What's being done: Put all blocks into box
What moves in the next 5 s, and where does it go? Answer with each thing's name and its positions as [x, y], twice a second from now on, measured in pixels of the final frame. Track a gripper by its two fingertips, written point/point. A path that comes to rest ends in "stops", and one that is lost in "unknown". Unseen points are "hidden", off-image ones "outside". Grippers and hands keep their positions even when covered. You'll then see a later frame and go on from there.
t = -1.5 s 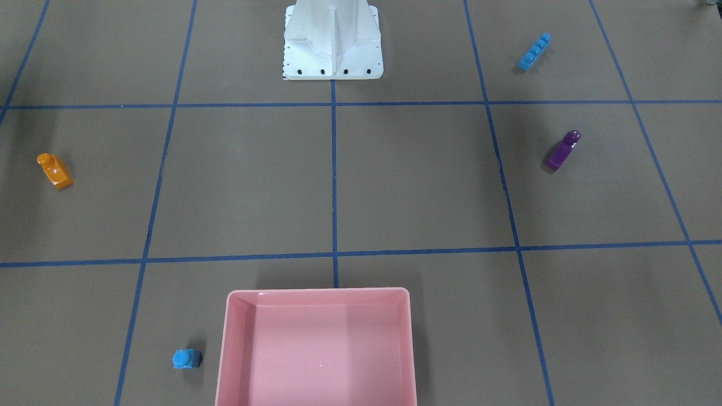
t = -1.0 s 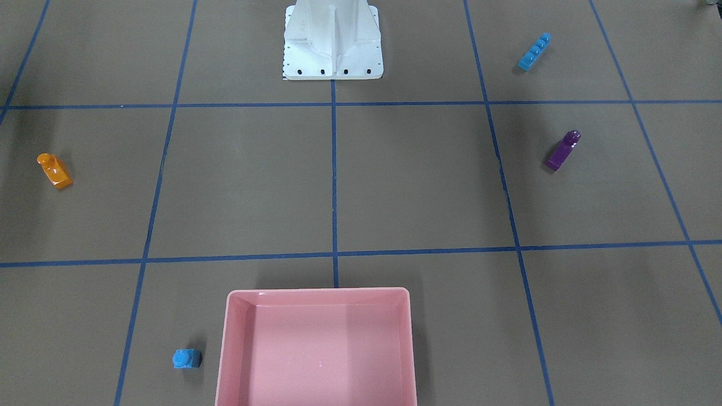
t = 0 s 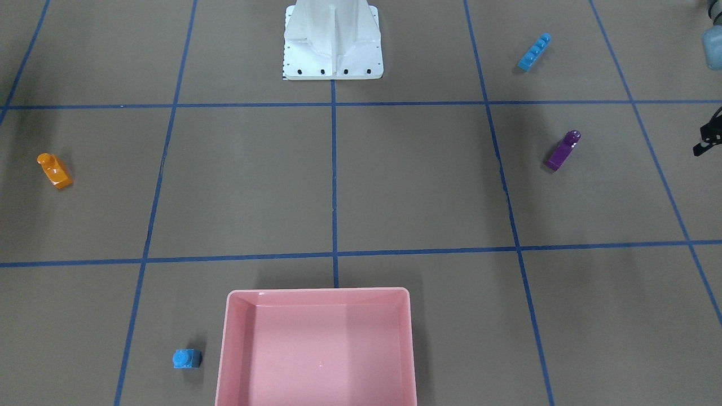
robot's left gripper: outside/[698, 154] [698, 171]/[658, 159] [679, 176]/[640, 163] [672, 175]/[633, 163] [661, 173]/[622, 161] [656, 171]/[617, 158] [605, 153]/[569, 137] [596, 148]/[559, 130] [596, 153]/[562, 132] [590, 158]/[557, 137] [582, 155]/[553, 135]
robot's right gripper: outside outside outside outside outside outside outside outside outside [42, 249]/[24, 248] [141, 306]/[121, 302]

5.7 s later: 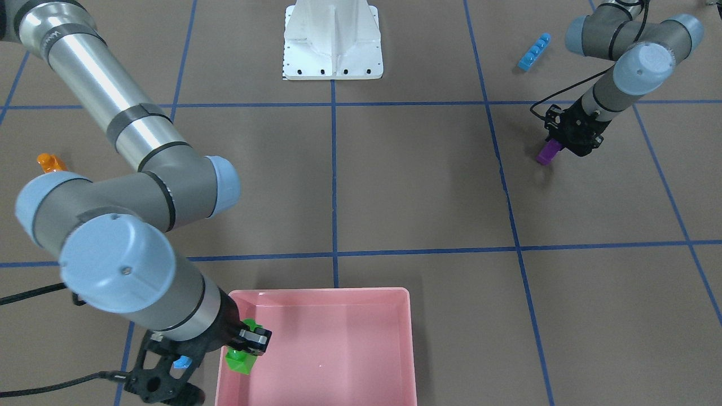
green block: [244, 347] [257, 340] [270, 333] [283, 326] stops
purple block: [553, 147] [506, 196] [460, 245] [414, 294] [382, 327] [351, 360] [346, 365] stops
orange block: [54, 170] [54, 170] [54, 170] [54, 170] [54, 170] [54, 170] [57, 170] [61, 169] [99, 209] [155, 268] [211, 327]
robot's left gripper: [560, 149]/[549, 141] [524, 165]/[512, 158] [469, 212]/[453, 205] [413, 303]/[394, 300] [386, 349]/[357, 347] [376, 326]/[320, 323] [390, 298]/[336, 294] [424, 274]/[374, 269] [482, 193]/[441, 179] [514, 127]/[480, 112] [534, 97]/[504, 84]
robot's right gripper: [253, 348]/[234, 343] [297, 336]/[271, 328] [267, 329]/[222, 317] [123, 309]/[82, 301] [52, 244]/[12, 242] [38, 196]/outside [80, 167]/[44, 181] [72, 159]/[45, 171] [82, 167]/[69, 174] [123, 224]/[106, 230] [204, 309]/[184, 312]

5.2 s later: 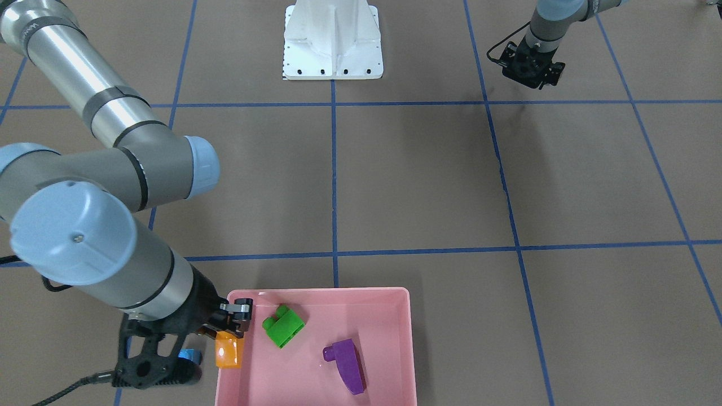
orange block: [229, 346] [262, 355] [295, 364] [310, 368] stops
long blue block: hidden hidden [528, 52] [526, 51] [523, 51] hidden hidden hidden hidden [382, 371] [382, 371]
small blue block: [186, 359] [186, 359] [186, 359] [186, 359] [186, 359] [186, 359] [186, 359] [183, 360] [178, 362] [172, 365] [204, 370]
robot's left gripper: [539, 90]/[509, 76] [541, 69]/[511, 57] [537, 62]/[509, 52] [531, 59]/[520, 55] [520, 64]/[508, 60] [484, 135]/[470, 130] [426, 253]/[406, 250] [391, 345]/[370, 344] [383, 369]/[355, 369] [397, 370]/[336, 368] [486, 336]/[425, 326]
robot's right gripper: [235, 328]/[214, 330] [296, 338]/[277, 337] [314, 336]/[281, 335] [325, 334]/[275, 333] [279, 344]/[227, 343] [173, 338]/[124, 336] [162, 362]/[113, 355] [192, 370]/[147, 362] [208, 363]/[165, 356] [193, 366]/[173, 364] [181, 397]/[161, 395]

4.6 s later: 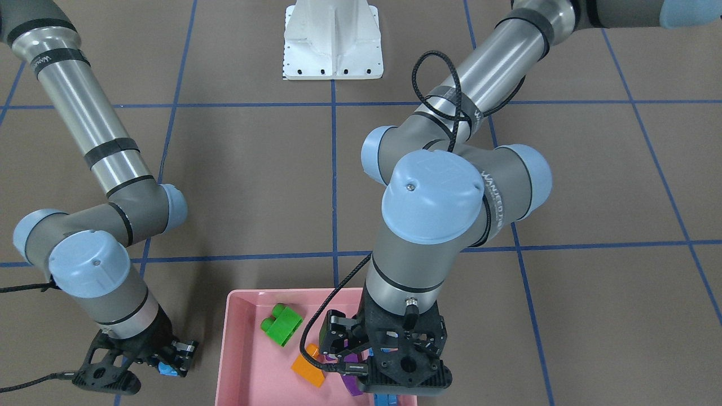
small blue block: [170, 365] [215, 372] [260, 365] [306, 335] [331, 319] stops
robot's left gripper: [405, 367]/[342, 363] [536, 326]/[474, 313] outside/[663, 261] outside outside outside outside outside outside/[721, 138] outside outside
robot's right gripper: [185, 371]/[168, 369] [195, 400]/[175, 397] [282, 365]/[262, 362] [300, 320]/[255, 314] [164, 262]/[114, 260] outside outside outside outside outside outside

